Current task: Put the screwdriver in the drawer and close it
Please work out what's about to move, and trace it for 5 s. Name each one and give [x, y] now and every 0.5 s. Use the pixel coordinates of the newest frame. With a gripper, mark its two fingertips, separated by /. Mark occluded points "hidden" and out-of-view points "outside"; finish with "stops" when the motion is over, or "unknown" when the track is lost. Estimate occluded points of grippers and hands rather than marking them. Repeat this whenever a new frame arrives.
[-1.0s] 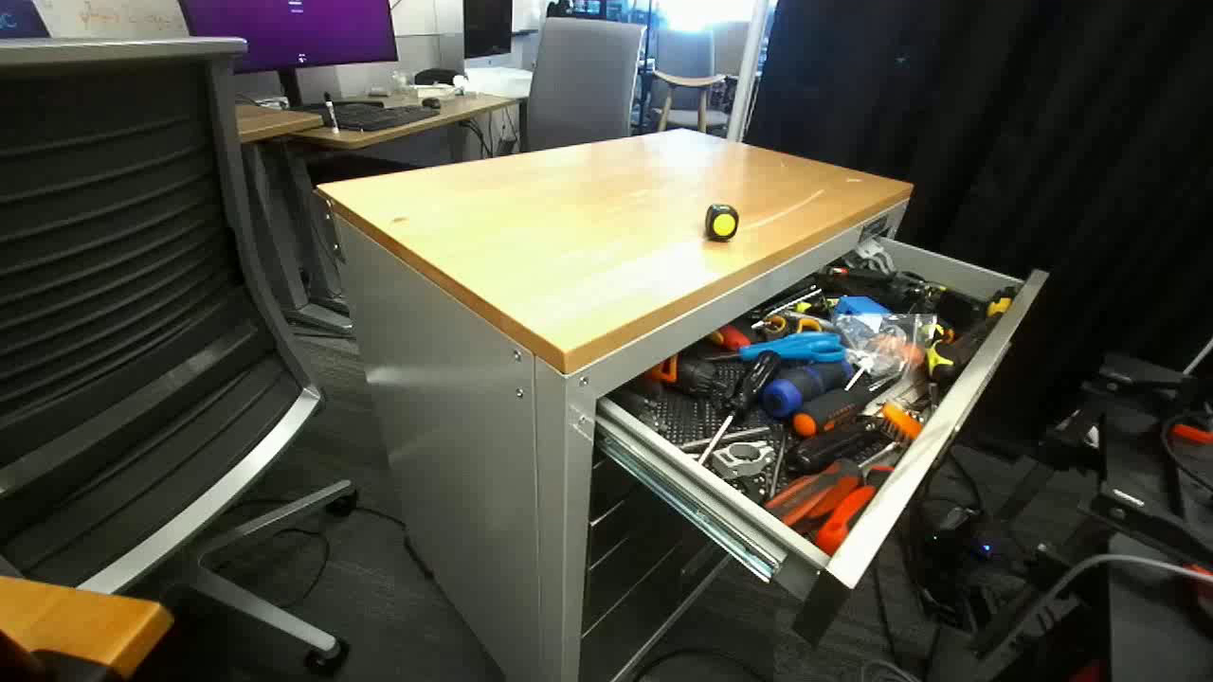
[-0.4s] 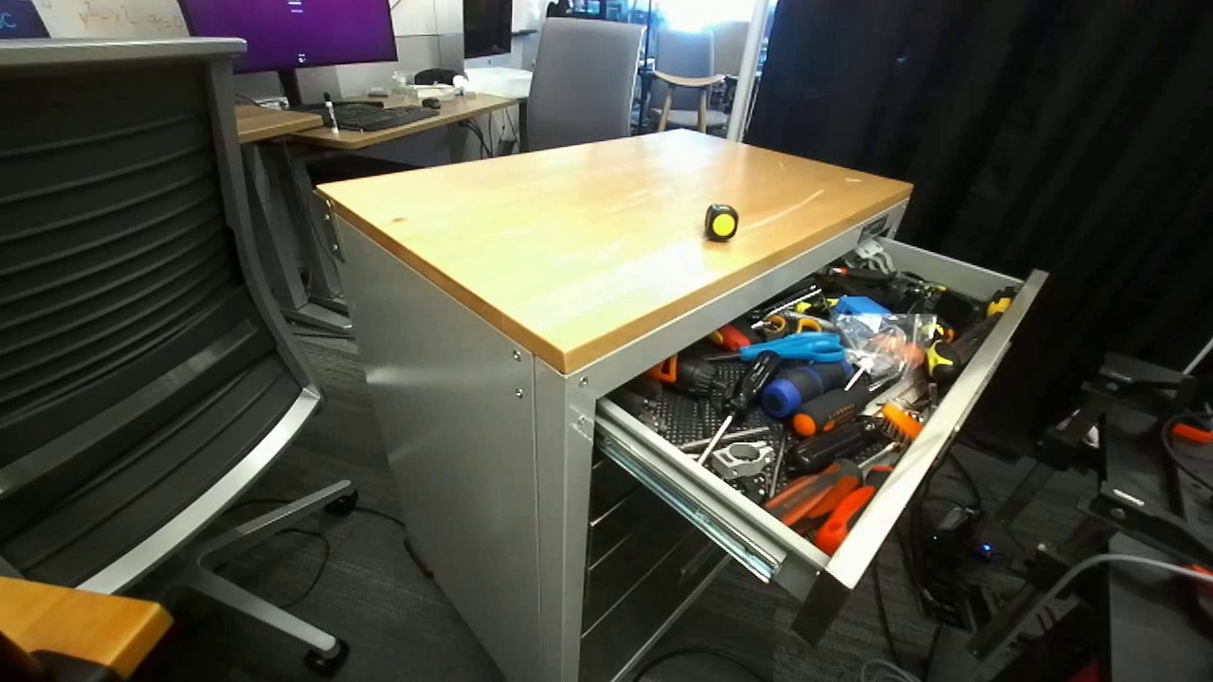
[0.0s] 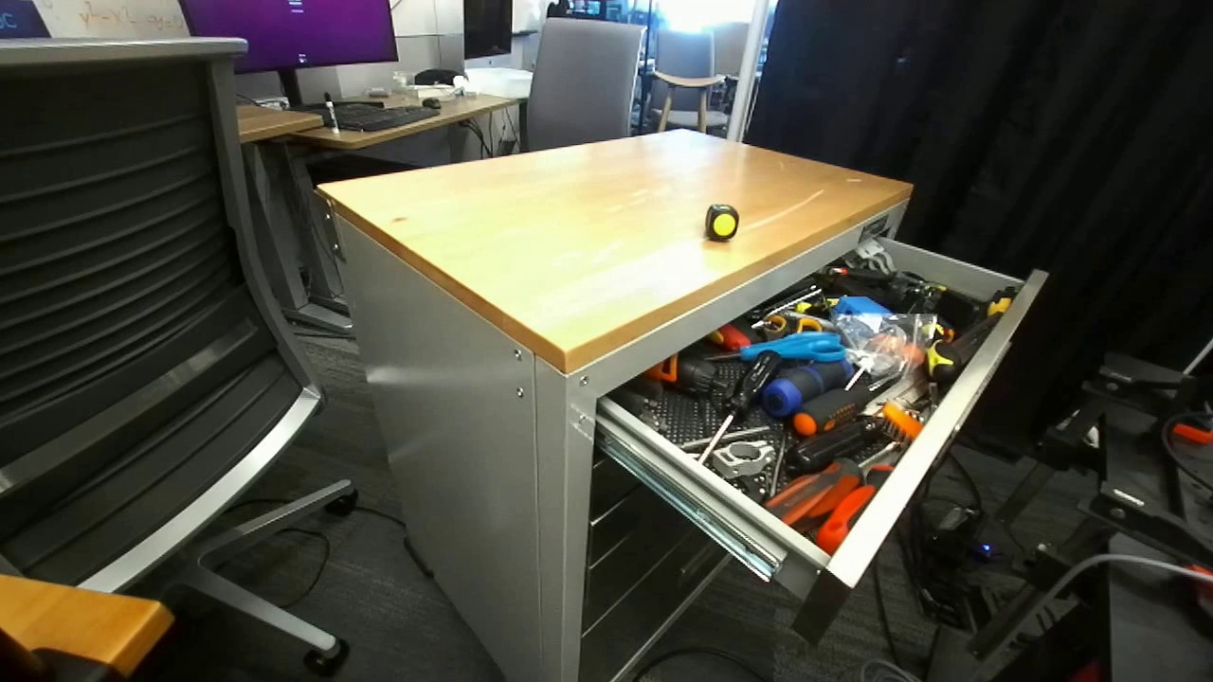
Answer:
black and yellow screwdriver: [720, 222] [720, 222] [720, 222] [720, 222] [721, 222] [730, 222] [794, 231] [858, 240] [885, 249] [888, 270] [880, 314]
gripper: outside [880, 131]/[809, 139] [748, 187]/[673, 189] [757, 192]/[681, 195] [747, 236]/[700, 241] [740, 237]/[712, 239] [791, 239]/[768, 245] [884, 246]/[869, 257] [903, 259]/[890, 271] [913, 269]/[901, 281] [930, 259]/[907, 284]

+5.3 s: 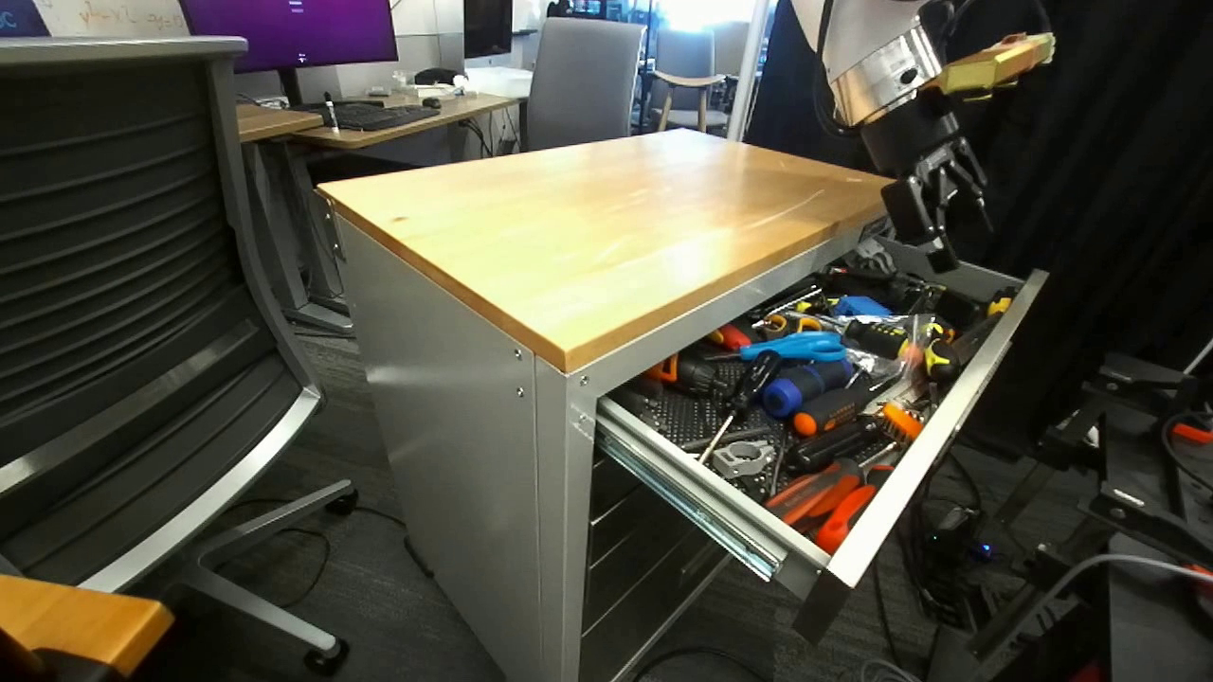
metal tool drawer: [821, 394] [821, 394] [821, 394] [817, 392] [801, 384] [771, 369] [740, 353] [718, 342] [709, 337] stops
gripper: [978, 238]/[949, 272] [1055, 245]/[1039, 276] [1065, 307]/[1065, 319] [1026, 346]/[1025, 348] [998, 338]/[996, 341] [922, 316]/[919, 318] [862, 308]/[859, 310] [825, 301]/[822, 303] [817, 300]/[813, 302] [855, 238]/[837, 255] [904, 113]/[886, 144]

